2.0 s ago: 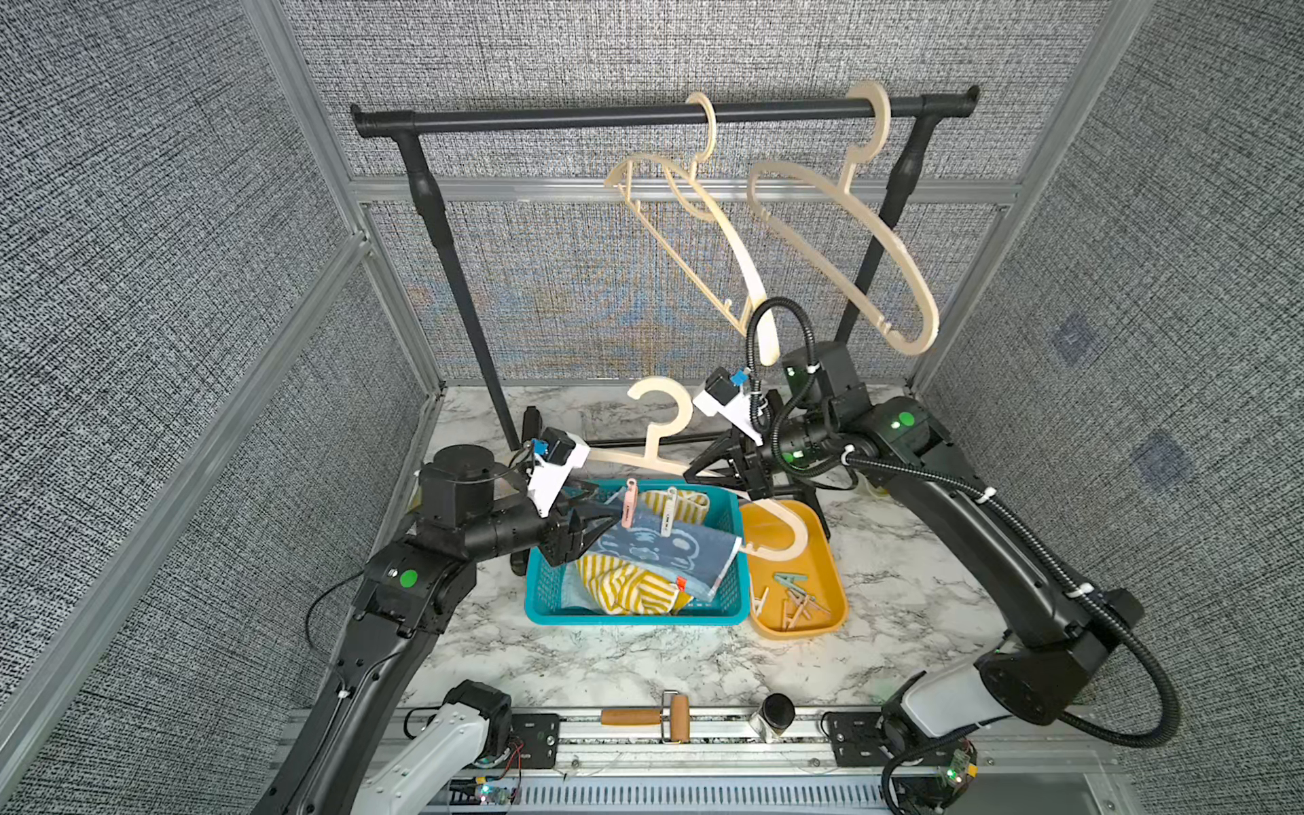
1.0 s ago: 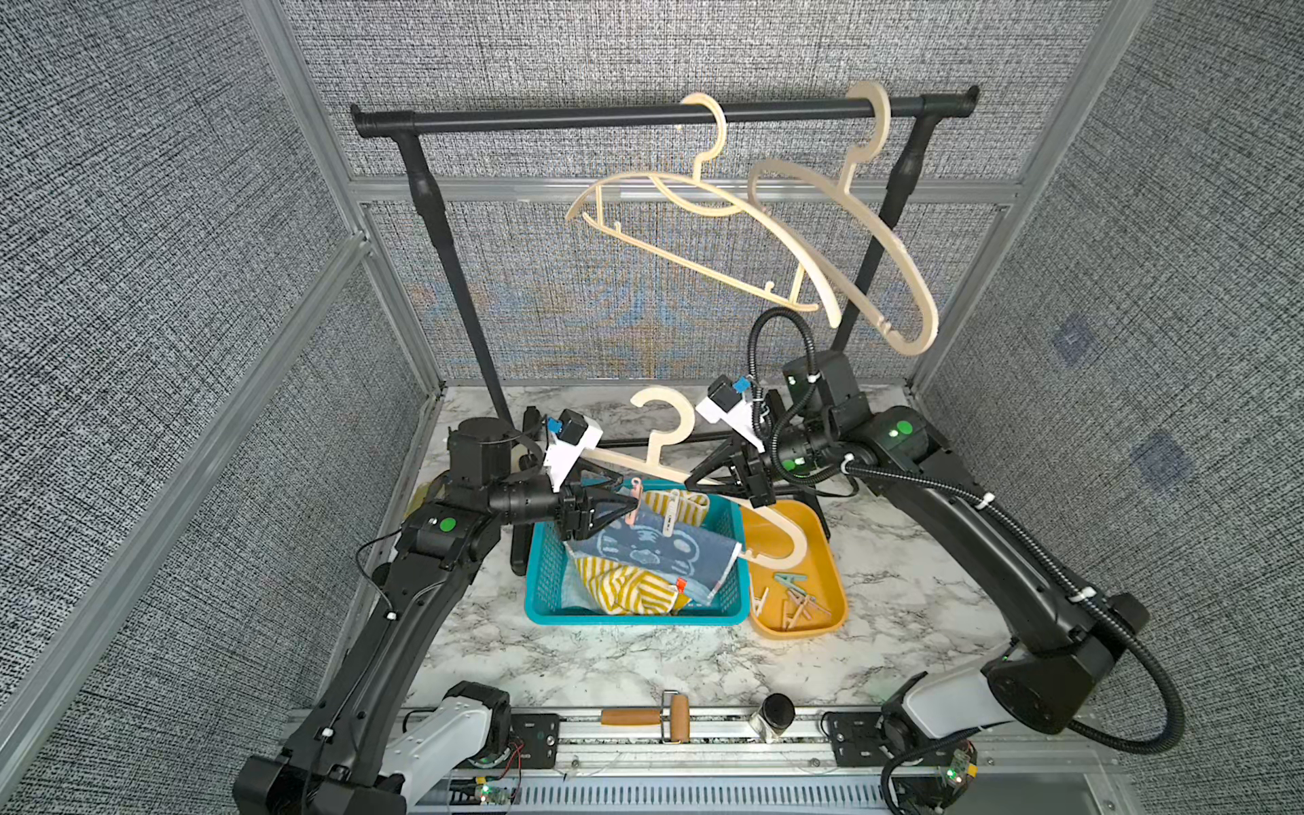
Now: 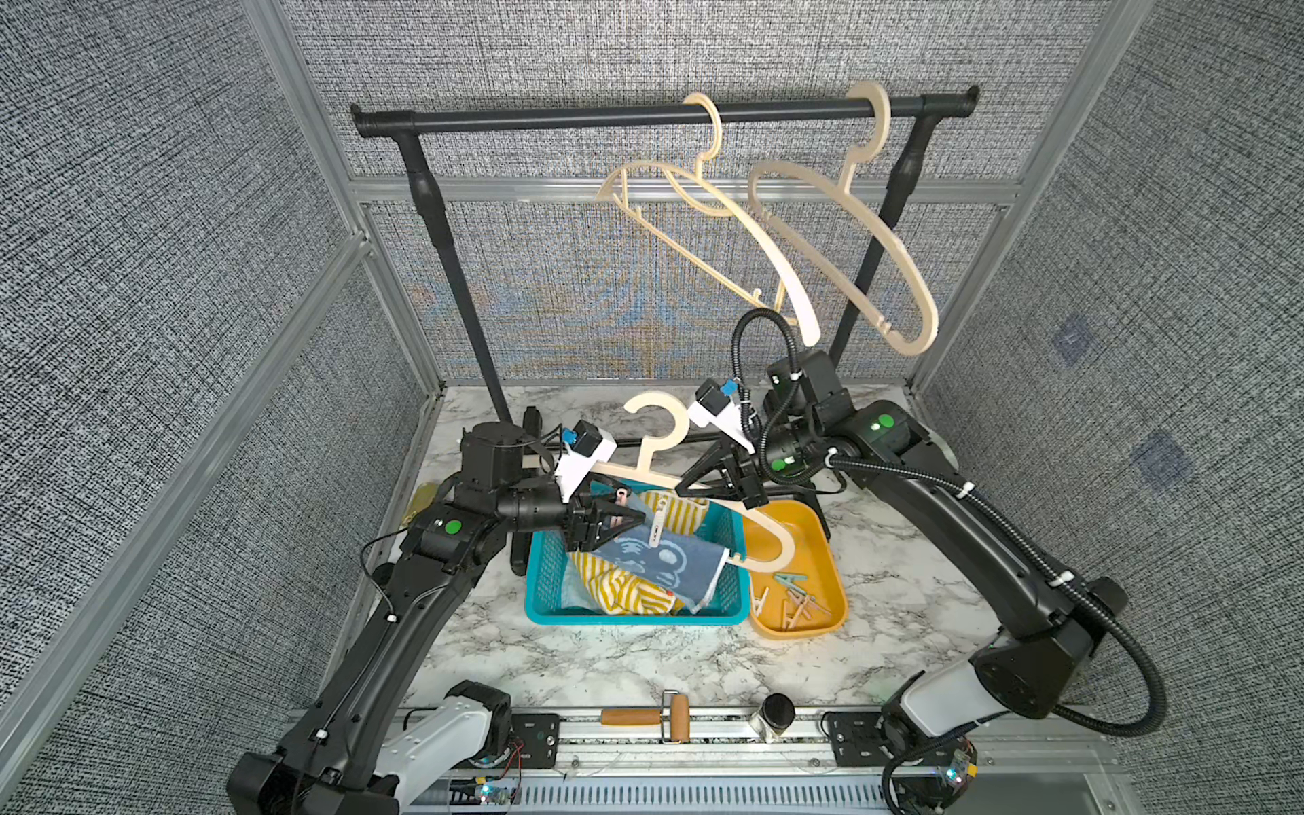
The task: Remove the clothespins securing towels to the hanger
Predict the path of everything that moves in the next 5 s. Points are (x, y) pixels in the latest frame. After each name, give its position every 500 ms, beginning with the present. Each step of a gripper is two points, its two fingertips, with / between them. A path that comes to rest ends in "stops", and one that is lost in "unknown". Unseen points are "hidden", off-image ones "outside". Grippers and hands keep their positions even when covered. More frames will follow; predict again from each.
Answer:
cream plastic hanger: (644, 495) (643, 499) (641, 501) (640, 501) (634, 493) (638, 477) (640, 454) (640, 448) (648, 437) (657, 426) (659, 423)
blue bear towel: (654, 556) (653, 561) (651, 564) (648, 564) (636, 560) (634, 554) (636, 542) (628, 513) (634, 502) (641, 491) (643, 489)
pink clothespin: (619, 513) (617, 521) (615, 528) (615, 532) (613, 520) (607, 509) (621, 556) (678, 607) (729, 606) (779, 605) (797, 605)
white clothespin: (658, 524) (657, 528) (655, 532) (654, 536) (646, 528) (652, 509) (648, 491) (648, 483) (656, 470) (665, 457) (667, 455)
robot's left gripper: (631, 492)/(643, 517) (632, 503)/(642, 524) (633, 509)/(639, 522) (635, 513)/(637, 518) (629, 497)/(632, 501) (620, 484)/(624, 489) (637, 531)/(641, 536) (695, 583)/(699, 588) (758, 604)/(762, 609) (799, 589)/(803, 594) (804, 569)/(809, 573)
robot's right gripper: (677, 492)/(677, 491) (676, 496)/(676, 494) (675, 498)/(675, 496) (675, 498)/(675, 497) (670, 490)/(670, 488) (669, 475)/(670, 474) (665, 458)/(666, 457) (665, 453)/(665, 452) (673, 444)/(674, 443) (679, 431)/(680, 430) (680, 430)/(681, 429)

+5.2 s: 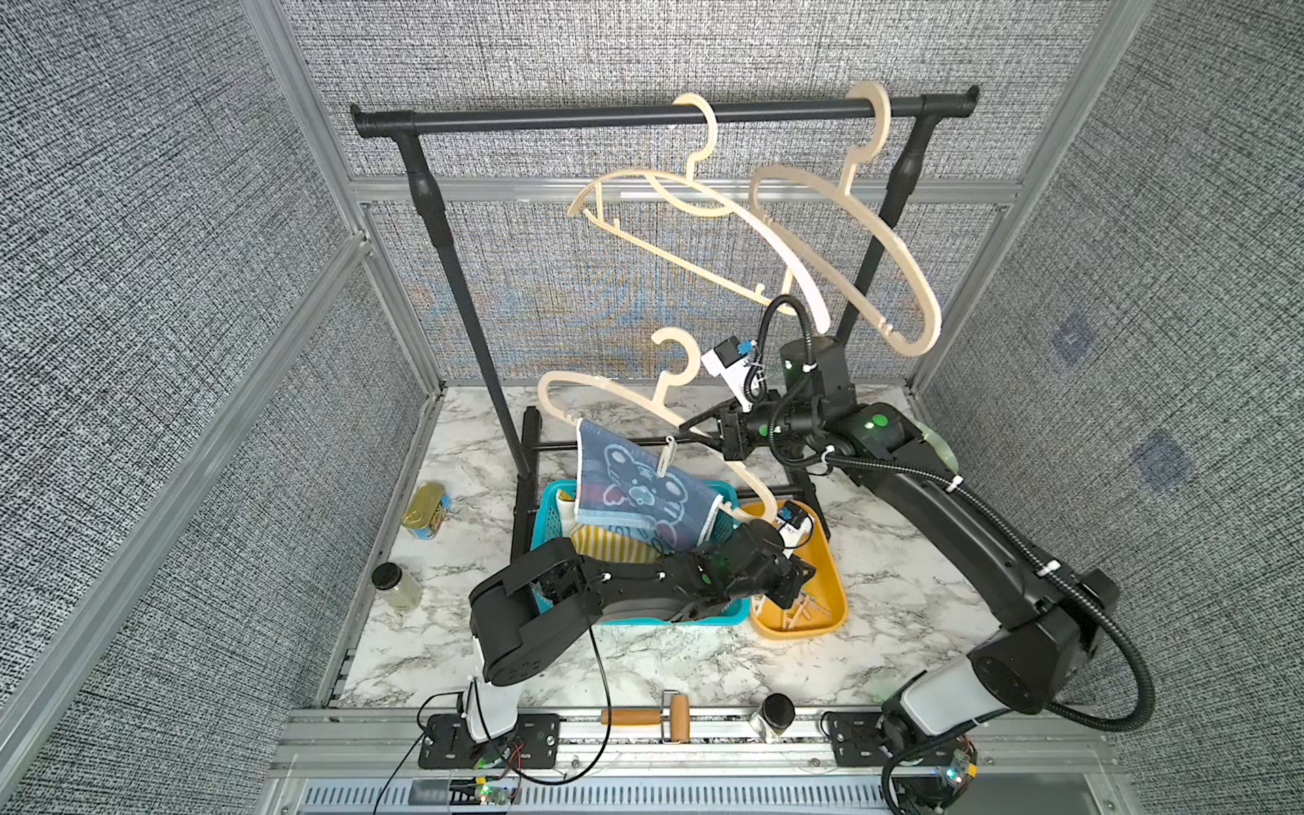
cream plastic hanger: (658, 424) (658, 420) (674, 422) (672, 435) (664, 458) (654, 482) (647, 490) stops
blue bear towel: (642, 491) (640, 487) (658, 493) (661, 511) (663, 530) (654, 553) (648, 564) stops
white clothespin: (666, 456) (662, 452) (681, 452) (679, 467) (675, 491) (670, 517) (667, 528) stops
robot's left gripper: (804, 565)/(814, 572) (801, 570)/(823, 587) (820, 602)/(841, 625) (733, 566)/(754, 589) (610, 494)/(633, 505) (624, 480)/(647, 497) (637, 512)/(657, 534) (650, 516)/(668, 538) (664, 511)/(680, 533) (671, 512)/(680, 527) (675, 519)/(676, 520)
robot's right gripper: (680, 430)/(682, 429) (683, 422)/(684, 421) (701, 421)/(702, 421) (701, 431)/(701, 430) (691, 467)/(691, 466) (688, 474)/(688, 472) (682, 489)/(682, 488) stops

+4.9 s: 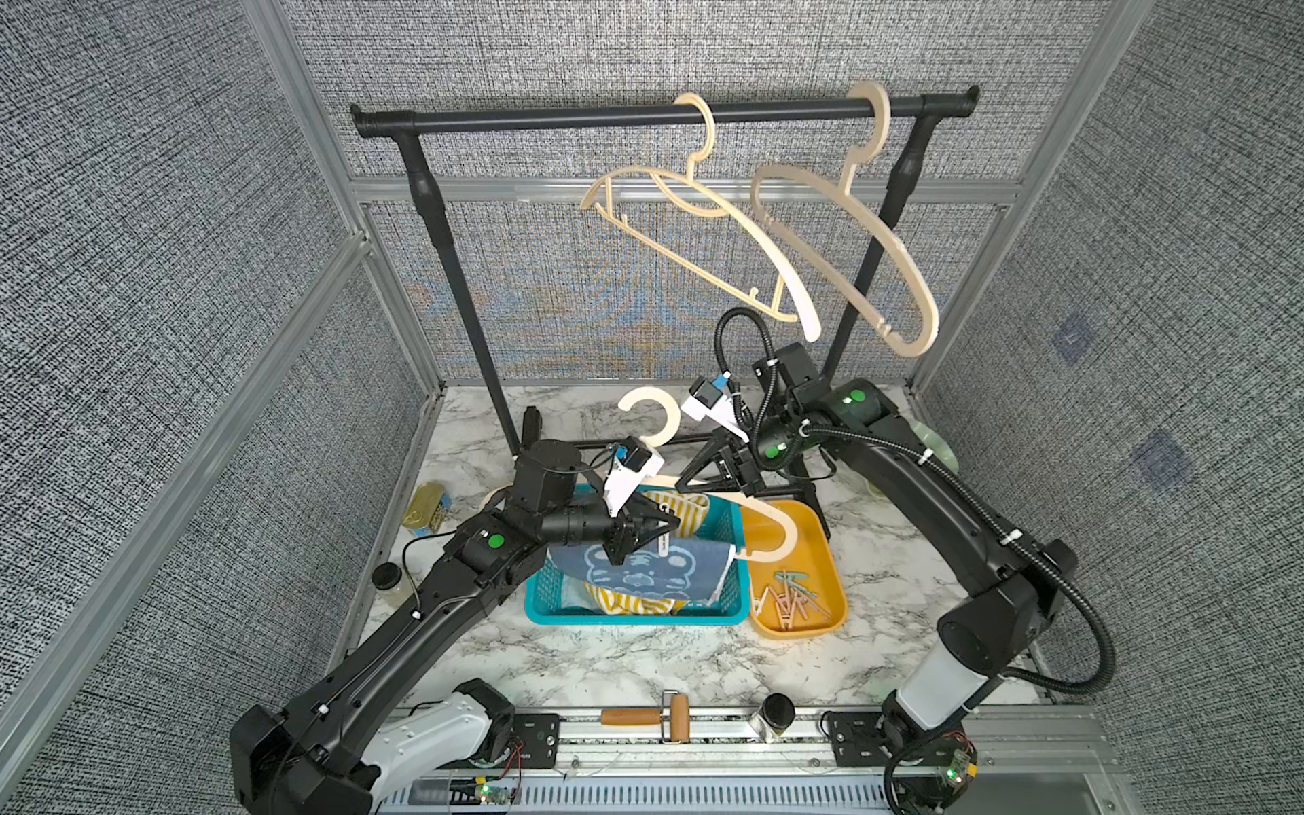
cream plastic hanger: (642, 489) (638, 486) (638, 472) (638, 454) (644, 441) (650, 434) (656, 430) (663, 424) (670, 418) (678, 424) (666, 469)
blue bear towel: (642, 568) (640, 568) (638, 566) (643, 559) (647, 542) (647, 530) (646, 520) (648, 512) (652, 505) (664, 507) (674, 552)
white clothespin: (662, 530) (660, 526) (656, 513) (653, 508) (689, 550) (735, 577) (781, 597) (794, 605) (786, 605) stops
robot's left gripper: (674, 517)/(677, 522) (672, 513)/(675, 517) (663, 495)/(667, 499) (661, 498)/(665, 502) (692, 526)/(696, 531) (760, 586)/(764, 591) (792, 582)/(797, 586) (797, 569)/(810, 580) (809, 566)/(832, 587) (787, 583)/(807, 612) (647, 445)/(682, 466)
robot's right gripper: (677, 488)/(677, 487) (675, 484)/(674, 483) (669, 470)/(669, 469) (665, 451)/(666, 450) (670, 440)/(670, 439) (674, 436)/(675, 435) (683, 430)/(684, 429) (688, 427)/(689, 426) (701, 418)/(701, 417) (706, 422)/(706, 422) (699, 462)/(700, 461)

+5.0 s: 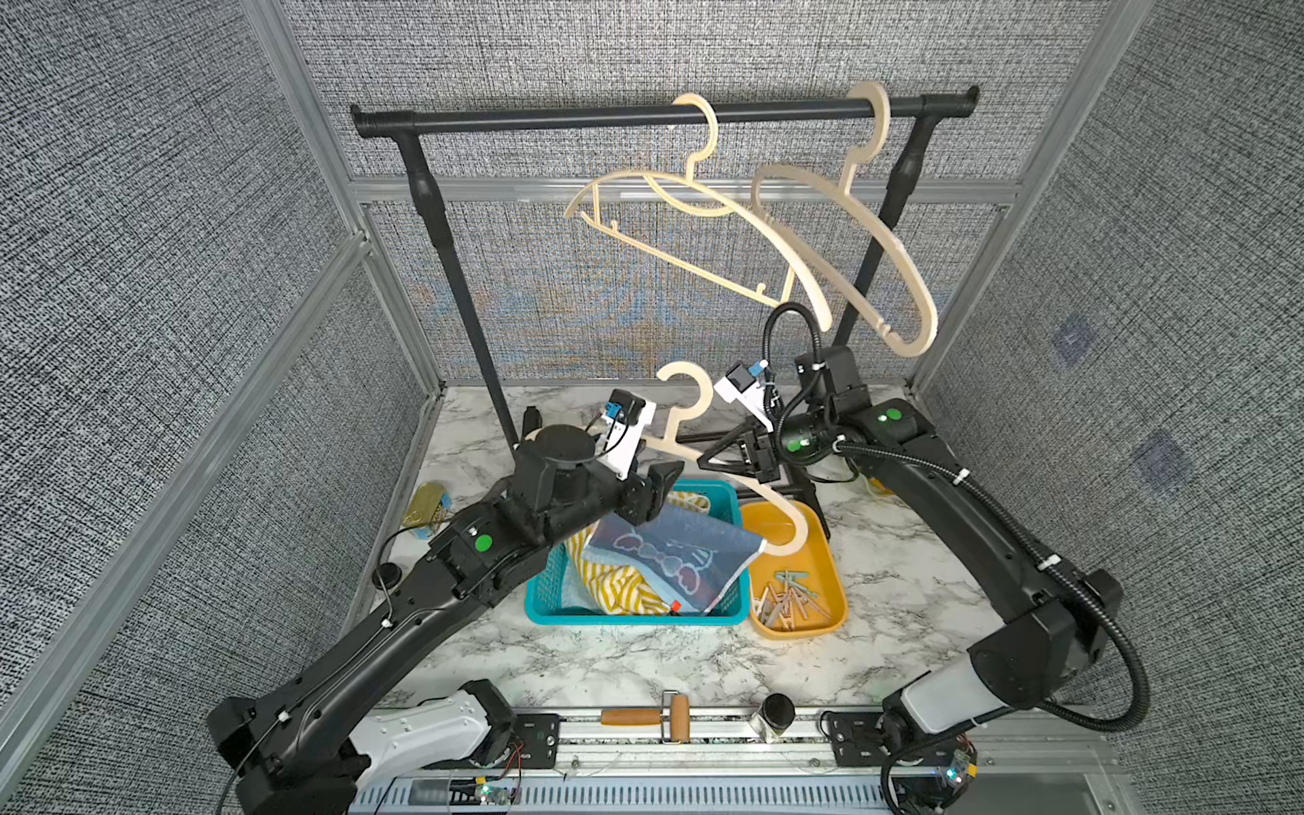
cream plastic hanger: (666, 469) (660, 475) (656, 471) (637, 463) (642, 430) (640, 440) (640, 438) (640, 441) (640, 442) (639, 442) (628, 445)
blue bear towel: (674, 552) (670, 550) (671, 544) (672, 511) (670, 485) stops
robot's left gripper: (647, 445)/(682, 466) (659, 421)/(679, 433) (676, 426)/(680, 429) (657, 405)/(661, 406) (659, 370)/(663, 371) (659, 381)/(663, 383) (661, 378)/(665, 380) (659, 379)/(663, 381) (659, 381)/(663, 383) (659, 381)/(663, 383) (647, 380)/(651, 382)
robot's right gripper: (699, 462)/(700, 461) (694, 471)/(694, 470) (695, 463)/(696, 461) (717, 451)/(725, 436) (720, 498)/(729, 485) (726, 452)/(736, 443) (722, 441)/(731, 432) (726, 436)/(737, 427) (719, 439)/(726, 431) stops

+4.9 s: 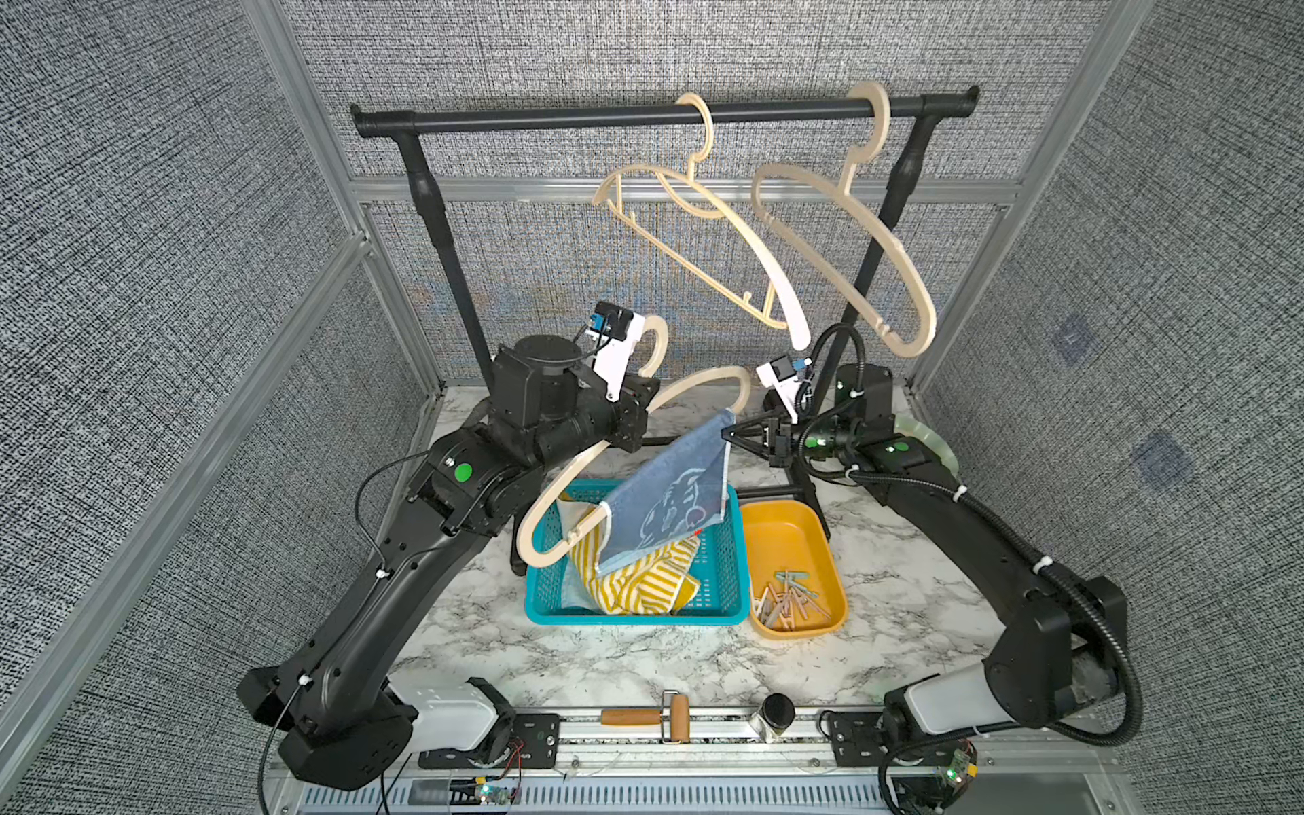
cream plastic hanger: (636, 442) (599, 456) (560, 478) (533, 498) (528, 499) (530, 507) (544, 511) (559, 513) (584, 518) (607, 529) (611, 531)
blue bear towel: (666, 495) (680, 471) (729, 465) (747, 480) (683, 498) (691, 532) (688, 552) (686, 568) stops
robot's left gripper: (652, 381)/(655, 383) (615, 381)/(620, 382) (562, 404)/(567, 405) (548, 420)/(553, 421) (533, 420)/(539, 421) (543, 426)/(547, 427) (551, 427)/(556, 429) (589, 446)/(594, 448) (612, 447)/(616, 450) (649, 483)/(651, 488) (654, 488)/(656, 493)
robot's right gripper: (722, 434)/(722, 433) (737, 432)/(737, 432) (779, 405)/(779, 405) (754, 400)/(754, 400) (711, 433)/(711, 433) (684, 476)/(684, 476) (671, 532)/(672, 532) (684, 529)/(697, 516) (734, 500)/(748, 486) stops

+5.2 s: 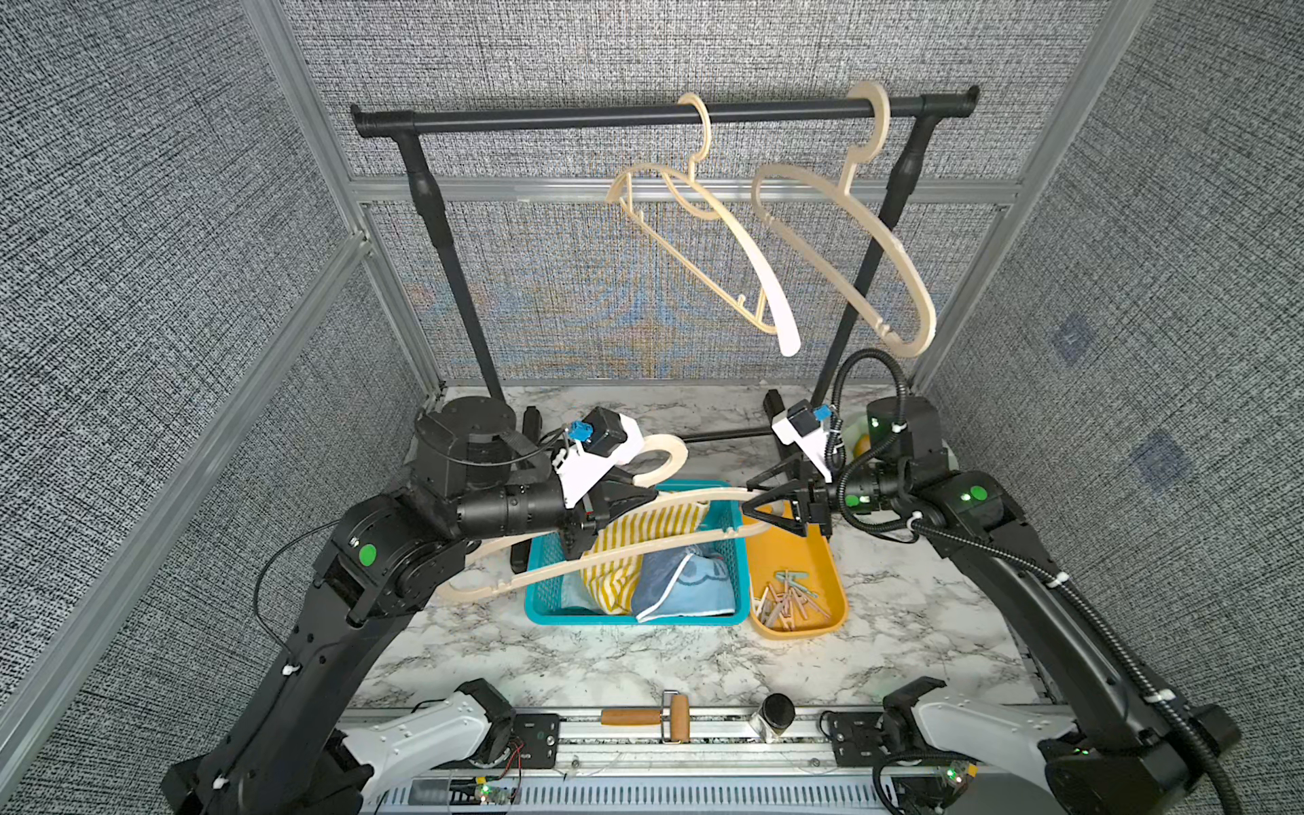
cream plastic hanger: (609, 530) (607, 532) (606, 531) (605, 534) (617, 516) (633, 466) (632, 452) (613, 454) (602, 399) (577, 333) (542, 332)
robot's left gripper: (653, 488)/(655, 493) (648, 489)/(650, 494) (650, 493)/(651, 499) (644, 499)/(645, 504) (637, 472)/(649, 503) (570, 418)/(615, 454) (517, 412)/(571, 430) (510, 425)/(565, 440) (510, 440)/(564, 455) (494, 445)/(550, 457) (481, 453)/(539, 464)
robot's right gripper: (743, 507)/(747, 487) (749, 528)/(747, 513) (749, 535)/(745, 519) (752, 539)/(748, 527) (748, 531)/(748, 529) (751, 498)/(751, 497) (730, 501)/(731, 499) (701, 518)/(703, 516) (680, 469)/(682, 467) (656, 408)/(659, 406) (610, 402)/(613, 401)

